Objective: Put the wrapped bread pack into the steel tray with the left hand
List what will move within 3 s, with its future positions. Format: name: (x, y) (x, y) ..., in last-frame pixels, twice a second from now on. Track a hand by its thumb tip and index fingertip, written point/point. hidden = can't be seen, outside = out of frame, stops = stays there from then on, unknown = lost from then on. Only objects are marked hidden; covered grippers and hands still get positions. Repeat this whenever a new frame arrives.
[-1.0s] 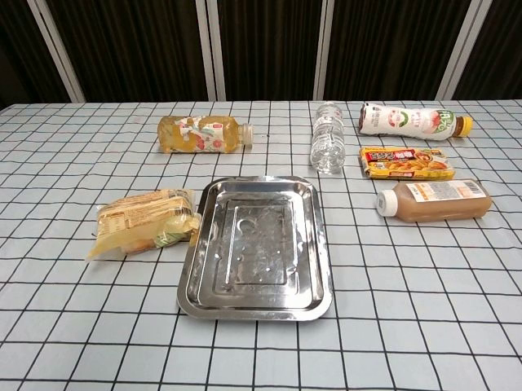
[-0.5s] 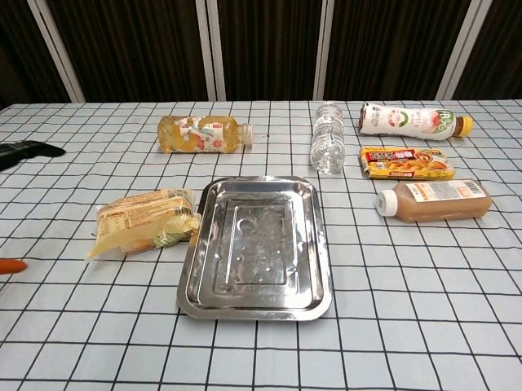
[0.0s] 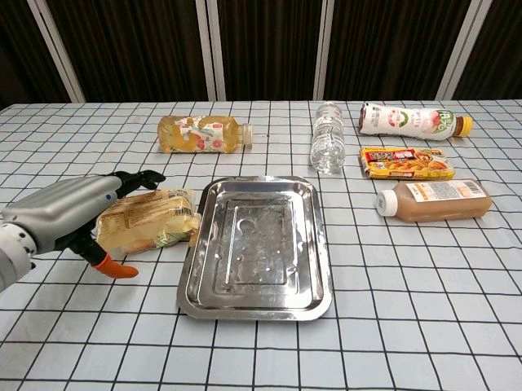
wrapped bread pack: (144, 222) (140, 233) (131, 215) (207, 177) (274, 222) (286, 235) (286, 235)
left robot hand: (137, 272)/(165, 178) (151, 261)/(168, 196) (150, 233)/(161, 171) (225, 199)/(234, 133) (284, 227)/(301, 135) (180, 246)/(201, 140) (0, 265)/(20, 157)

